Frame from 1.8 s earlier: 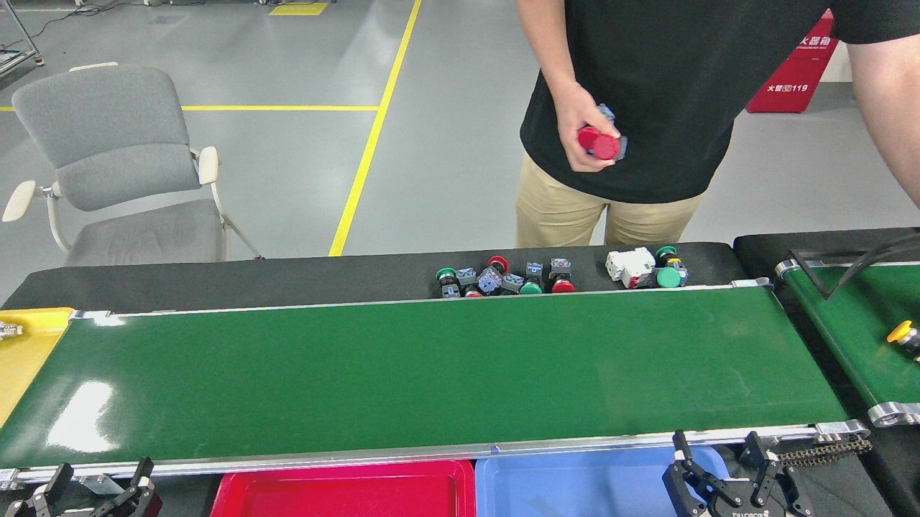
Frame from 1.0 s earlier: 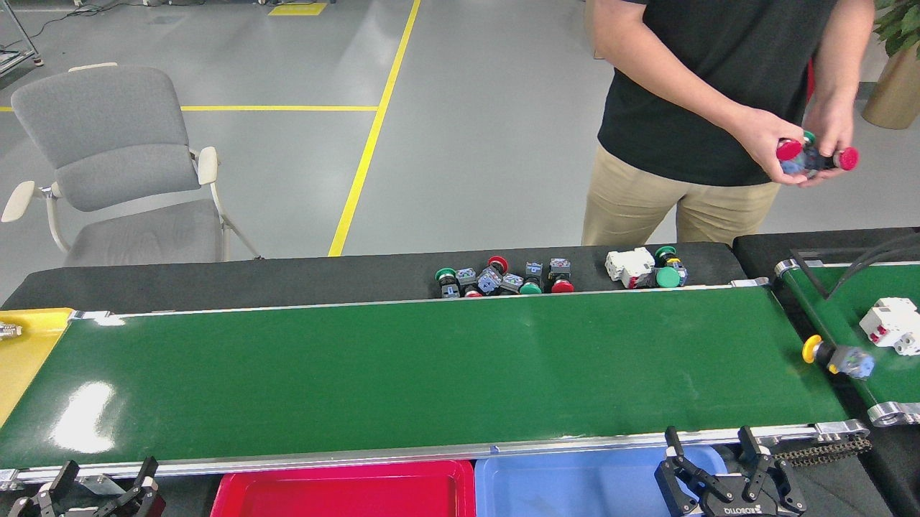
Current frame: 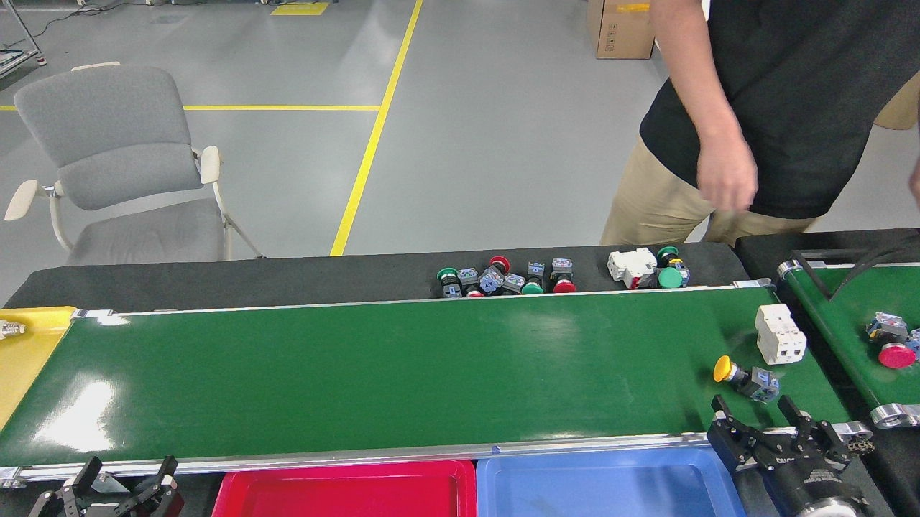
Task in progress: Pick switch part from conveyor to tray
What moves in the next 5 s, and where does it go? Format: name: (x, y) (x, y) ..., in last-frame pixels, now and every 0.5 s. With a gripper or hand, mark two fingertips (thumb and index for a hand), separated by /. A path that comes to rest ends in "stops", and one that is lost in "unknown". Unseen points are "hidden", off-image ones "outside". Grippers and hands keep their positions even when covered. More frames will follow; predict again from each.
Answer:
yellow push-button switch: (747, 379) (720, 380) (692, 381) (660, 365) (514, 421) (436, 486) (404, 514) stops
white circuit breaker: (779, 333) (760, 336) (734, 340) (703, 342) (671, 342) (644, 344) (611, 345) (580, 346) (549, 346) (523, 336) (606, 413)
white circuit breaker with red lever: (631, 266) (634, 266) (610, 242) hidden (908, 325) (885, 332) (843, 341) (806, 352) (780, 358) (749, 359) (709, 356)
red push-button switch: (891, 340) (841, 347) (766, 353) (736, 356) (706, 356) (678, 359) (646, 360) (614, 361) (587, 359) (562, 357) (522, 357)
green push-button switch with yellow band: (917, 342) (890, 340) (834, 349) (767, 335) (739, 336) (714, 338) (682, 339) (651, 340) (624, 340) (595, 340) (556, 341)
red push-button switch: hidden hidden (917, 322) (895, 333) (850, 335) (787, 344) (740, 348) (710, 349) (682, 350) (651, 350) (612, 349)
green push-button switch: (663, 277) (665, 277) (651, 266) (819, 195) hidden hidden (911, 332) (897, 336) (846, 352) (798, 362) (758, 359)
green push-button switch with yellow band: (673, 263) (674, 263) (669, 270) hidden hidden hidden hidden hidden (917, 320) (904, 328) (861, 328)
green push-button switch: (450, 283) (451, 283) (456, 283) (456, 283) (456, 283) (460, 283) (465, 284) (588, 280) (683, 275) (752, 214) hidden
red push-button switch: (493, 274) (496, 274) (500, 274) (500, 274) (500, 274) (504, 274) (505, 275) (586, 269) (633, 272) (676, 219) hidden
green push-button switch: (533, 279) (536, 279) (539, 279) (539, 279) (539, 279) (543, 279) (544, 279) (597, 280) (630, 281) (666, 252) hidden
red push-button switch: (470, 283) (473, 283) (477, 283) (477, 283) (477, 283) (481, 283) (485, 284) (560, 285) (634, 271) hidden hidden
red push-button switch with yellow band: (512, 284) (515, 284) (519, 284) (519, 284) (519, 284) (523, 284) (524, 284) (599, 285) hidden hidden hidden
red push-button switch: (562, 276) (565, 276) (569, 277) (569, 277) (569, 277) (572, 277) (572, 277) (641, 273) (670, 274) (648, 278) (640, 276)
hand on the left: (742, 201)/(729, 217) (649, 261)/(625, 273) (615, 228)/(596, 252) (891, 267)/(916, 281) (916, 194)/(914, 217) (856, 214)/(845, 232) (661, 257)/(621, 271) (603, 277)/(554, 291) (646, 269)/(615, 286) (676, 245)/(652, 264) (849, 270)/(850, 294)
hand on the right: (913, 187)/(919, 204) (674, 249)/(700, 278) (656, 253)/(659, 286) (823, 184)/(817, 208) (903, 145)/(909, 168) outside (614, 231)/(634, 279) (650, 245)/(677, 283) (673, 264)/(703, 288) (761, 209)/(758, 234) outside
robot's left gripper: (95, 463)/(166, 462) (101, 453)/(171, 453) (113, 447)/(181, 448) (113, 446)/(182, 447) (110, 446)/(179, 446) (106, 444)/(175, 443) (104, 447)/(174, 447) (109, 442)/(179, 443) (111, 438)/(180, 439) (114, 439)/(182, 440) (112, 449)/(181, 448)
robot's right gripper: (789, 407)/(725, 404) (756, 392)/(697, 400) (709, 375)/(661, 384) (663, 365)/(662, 365) (517, 413)/(516, 414) (443, 483)/outside (725, 471)/(659, 469) (645, 387)/(583, 393) (556, 344)/(508, 352) (520, 344)/(517, 344) (608, 399)/(597, 403)

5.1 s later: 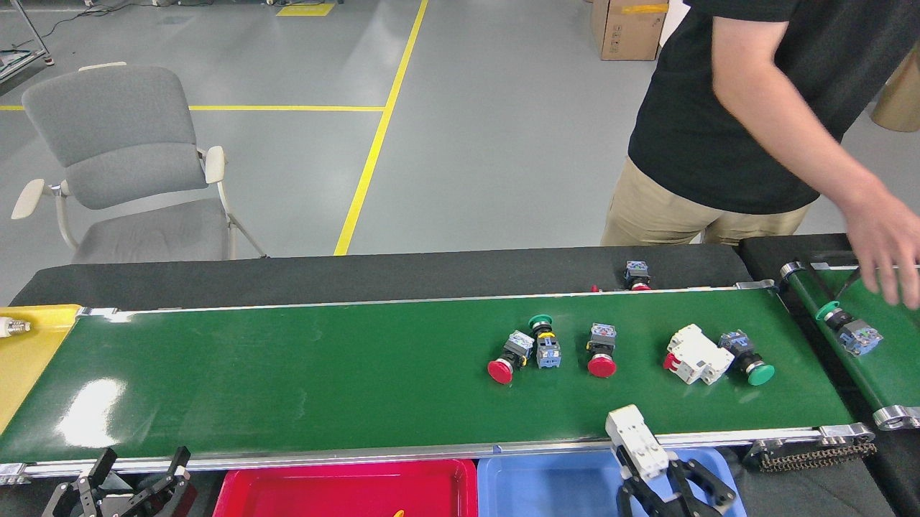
white circuit breaker: (637, 441) (675, 498) (659, 513) hidden (678, 507) (684, 508) (677, 507) (672, 508) stops
white circuit breaker with red lever: (697, 355) (671, 358) (641, 361) (612, 361) (579, 357) (565, 355) (589, 467) (585, 510) (579, 513) hidden hidden
red push-button switch: (510, 358) (482, 359) (454, 359) (426, 359) (396, 363) (415, 422) (414, 481) (405, 485) stops
green push-button switch with yellow band: (545, 342) (518, 343) (490, 344) (463, 343) (430, 343) (436, 341) (403, 344) (372, 345) (338, 346) (309, 344) (279, 339)
red push-button switch: (601, 349) (574, 352) (545, 353) (517, 353) (484, 353) (467, 353) (429, 356) (397, 356) (364, 356) (332, 354) (301, 346)
green push-button switch: (746, 358) (719, 361) (691, 363) (663, 362) (630, 356) (616, 355) (582, 358) (550, 360) (515, 359) (485, 358) (452, 358)
green push-button switch with yellow band: (848, 327) (780, 354) (746, 360) (717, 360) (683, 360) (665, 365) (629, 365) (596, 366) (561, 365) (529, 364) (492, 365)
green push-button switch: hidden (913, 327) (889, 333) (839, 344) (796, 384) (779, 398) (741, 397) (707, 398) (670, 397) (637, 396) (601, 395)
red push-button switch: hidden (914, 306) (891, 309) (879, 317) (866, 329) (836, 366) (793, 370) (760, 370) (724, 369) (691, 369) (658, 368)
green push-button switch: hidden hidden hidden (916, 300) (894, 304) (892, 343) (816, 355) (776, 357) (741, 356) (710, 356) (676, 356)
red push-button switch: hidden hidden hidden hidden (911, 333) (903, 322) (884, 331) (819, 366) (777, 369) (745, 370) (711, 369)
red push-button switch with yellow band: hidden hidden (726, 224) hidden hidden hidden hidden (913, 309) (880, 302) (867, 311) (830, 322)
red push-button switch: (637, 276) (642, 277) (765, 219) hidden hidden hidden hidden hidden (907, 322) (897, 339) (825, 359)
hand on the left: (903, 281)/(913, 307) (648, 285)/(630, 293) (712, 225)/(693, 238) (888, 217)/(886, 229) (733, 225)/(718, 237) outside outside outside outside (808, 251)/(792, 264) (800, 251)/(784, 264)
hand on the right: outside (645, 250)/(670, 286) (769, 205)/(777, 231) outside (874, 208)/(884, 217) (895, 236)/(904, 244) (889, 235)/(898, 244) (888, 237)/(898, 245) (882, 231)/(890, 240) (896, 231)/(902, 246) (887, 235)/(894, 252)
robot's left gripper: (113, 452)/(182, 451) (208, 409)/(270, 426) (377, 380)/(430, 415) (393, 368)/(441, 397) (403, 365)/(414, 370) (403, 392)/(414, 400) (365, 470)/outside (196, 442)/(263, 449) (304, 365)/(361, 381) (288, 351)/(341, 359) (265, 342)/(318, 346)
robot's right gripper: (640, 436)/(626, 441) (732, 495)/(673, 516) (703, 420)/(637, 423) (659, 385)/(599, 388) (620, 363)/(562, 371) (564, 344)/(558, 345) (588, 440)/(570, 450) (660, 462)/(594, 473) (626, 386)/(563, 395) (555, 364)/(501, 374) (507, 357)/(504, 358)

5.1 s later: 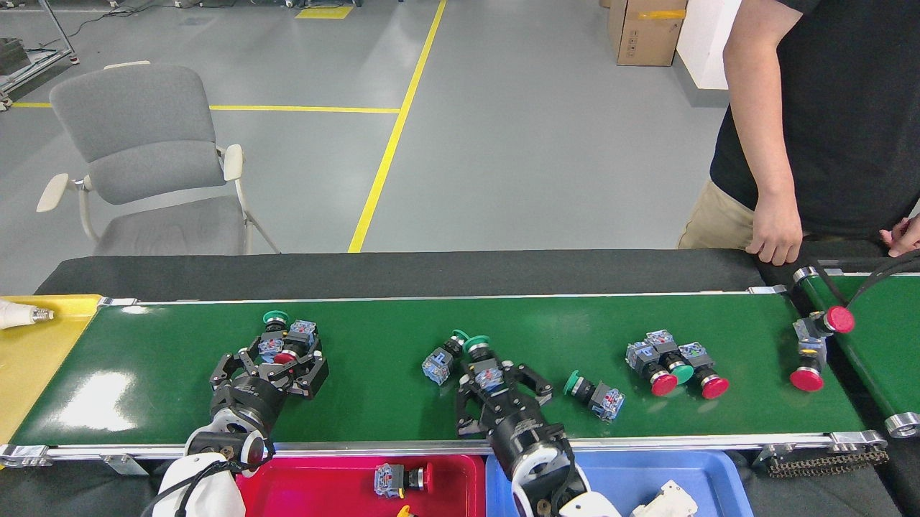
white circuit breaker: (666, 504) (669, 506) (672, 507) hidden (686, 513) (683, 510) (676, 507) (681, 511) (675, 509) (674, 508) hidden
green push-button switch with yellow band: (273, 337) (291, 338) (344, 436) (325, 501) (319, 510) (319, 507) (315, 508) (322, 507) (316, 511) (322, 514) (325, 514)
red push-button switch: (295, 345) (309, 348) (366, 459) (378, 504) (378, 508) (378, 506) (374, 507) (373, 509) (363, 513) stops
green push-button switch: (446, 358) (420, 358) (389, 360) (366, 359) (337, 358) (302, 358) (267, 360) (308, 400) (284, 478) (278, 490) (279, 488)
green push-button switch with yellow band: (484, 365) (423, 491) (436, 500) (446, 501) stops
green push-button switch: (594, 395) (565, 396) (533, 399) (507, 400) (476, 399) (438, 398) (401, 398) (375, 398) (336, 402) (303, 401) (275, 399)
red push-button switch: (651, 368) (624, 369) (595, 372) (570, 374) (537, 368) (489, 331) (451, 326) (428, 326) (393, 328) (364, 329) (339, 326)
green push-button switch: (670, 356) (642, 358) (615, 360) (591, 363) (559, 360) (514, 336) (476, 332) (453, 332) (417, 334) (387, 334) (361, 333)
red push-button switch: (704, 369) (676, 371) (648, 373) (623, 377) (592, 376) (537, 358) (487, 376) (388, 479) (365, 489) stops
red push-button switch with yellow band: (822, 325) (788, 320) (765, 320) (746, 326) (716, 326) (679, 325) (644, 323) (621, 326) (584, 325) (554, 325) (526, 325)
red push-button switch: (809, 363) (765, 360) (739, 362) (716, 368) (686, 368) (649, 365) (612, 363) (588, 366) (550, 365) (519, 365) (490, 363)
hand on the left: (798, 251)/(782, 264) (804, 251)/(788, 264) (807, 251)/(790, 265) (821, 257)/(803, 271) stops
hand on the right: (884, 236)/(891, 253) (887, 237)/(897, 256) (891, 238)/(901, 257) (905, 243)/(913, 258) (906, 244)/(916, 261) (901, 244)/(913, 263) (893, 241)/(904, 260) (905, 247)/(915, 260) (893, 242)/(906, 259) stops
robot's left gripper: (266, 342)/(317, 346) (290, 342)/(312, 344) (333, 451)/(375, 488) (271, 455)/(325, 483) (186, 436)/(249, 443) (256, 360)/(308, 375) (272, 364)/(284, 367) (300, 396)/(315, 404) (284, 468)/(331, 507) (198, 462)/(259, 473) (243, 412)/(300, 426)
robot's right gripper: (488, 357)/(485, 358) (442, 448)/(390, 498) (645, 449)/(580, 461) (703, 415)/(637, 417) (611, 376)/(554, 389) (532, 350)/(522, 353) (487, 364)/(485, 365) (432, 441)/(379, 489) (646, 441)/(582, 449) (685, 400)/(619, 400) (567, 331)/(516, 348)

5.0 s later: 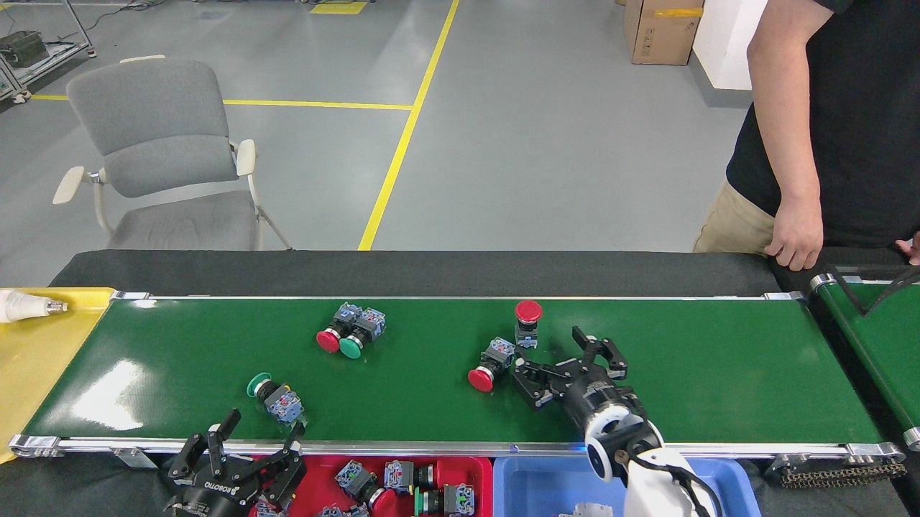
white circuit breaker: hidden (691, 513) (689, 512) (681, 510) (674, 510) (638, 503) (633, 498) (632, 497) (634, 499) (646, 505) (656, 508)
white circuit breaker with red lever: (589, 513) (591, 514) (592, 514) (595, 513) (589, 512) (558, 510) (551, 509) (551, 508) (552, 508) (566, 511) (578, 513)
red push-button switch: (411, 475) (424, 472) (422, 473) (415, 476) (408, 479) (380, 489) (373, 491) (372, 491) (373, 491) (386, 485) (398, 483)
green push-button switch: (279, 488) (290, 483) (288, 483) (281, 484) (271, 489) (239, 505) (232, 508) (231, 508) (233, 508) (249, 501) (257, 496)
green push-button switch with yellow band: (444, 500) (454, 497) (453, 498) (447, 500) (441, 502) (414, 507) (409, 507) (408, 507) (409, 507) (423, 504) (432, 504)
green push-button switch: (276, 399) (257, 386) (260, 393) (292, 446) (307, 494) (270, 510) (261, 511) (260, 511) (263, 511) (282, 506) (291, 500)
red push-button switch: (339, 326) (324, 320) (292, 321) (253, 324) (211, 329) (132, 356) (91, 366) (57, 370) (29, 369) (24, 363) (9, 353)
green push-button switch: (362, 333) (347, 327) (315, 327) (276, 330) (234, 335) (158, 360) (118, 369) (84, 373) (56, 373) (51, 360) (38, 353)
red push-button switch: (365, 487) (375, 483) (374, 483) (368, 486) (362, 490) (329, 503) (322, 505) (321, 506) (323, 504) (339, 503) (352, 500)
red push-button switch with yellow band: (528, 325) (507, 324) (469, 346) (406, 449) (395, 499) (357, 513) (350, 514) (349, 514) (352, 514) (363, 512) (375, 509)
red push-button switch: (492, 363) (456, 358) (424, 356) (385, 358) (344, 361) (273, 378) (233, 384) (199, 389) (188, 389) (307, 474) (341, 493)
hand on the left: (818, 256)/(801, 270) (838, 264)/(819, 277) (835, 263)/(816, 276) (826, 259)/(807, 273) (814, 255)/(796, 269) (733, 226)/(718, 240) (620, 182)/(609, 195) (482, 145)/(479, 154) (433, 141)/(429, 153) (338, 160)/(334, 173) (221, 230)/(209, 237)
hand on the right: (898, 243)/(911, 261) outside outside (906, 247)/(917, 261) (894, 243)/(903, 254) (818, 213)/(829, 228) (744, 181)/(743, 193) (618, 168)/(620, 179) (525, 204)/(529, 218) (462, 236)/(470, 248) (458, 231)/(464, 242)
robot's left gripper: (242, 413)/(300, 427) (240, 383)/(290, 391) (261, 401)/(269, 403) (275, 458)/(311, 481) (215, 488)/(272, 512) (134, 494)/(201, 504) (185, 417)/(248, 423) (169, 401)/(215, 402) (185, 403)/(199, 403) (274, 473)/(325, 508) (158, 486)/(221, 496)
robot's right gripper: (574, 332)/(522, 349) (494, 327)/(488, 330) (475, 329)/(474, 329) (419, 428)/(372, 486) (486, 391)/(430, 433) (728, 417)/(661, 415) (727, 419)/(660, 417) (712, 420)/(646, 420) (698, 421)/(634, 423) (722, 454)/(655, 462) (722, 451)/(656, 459)

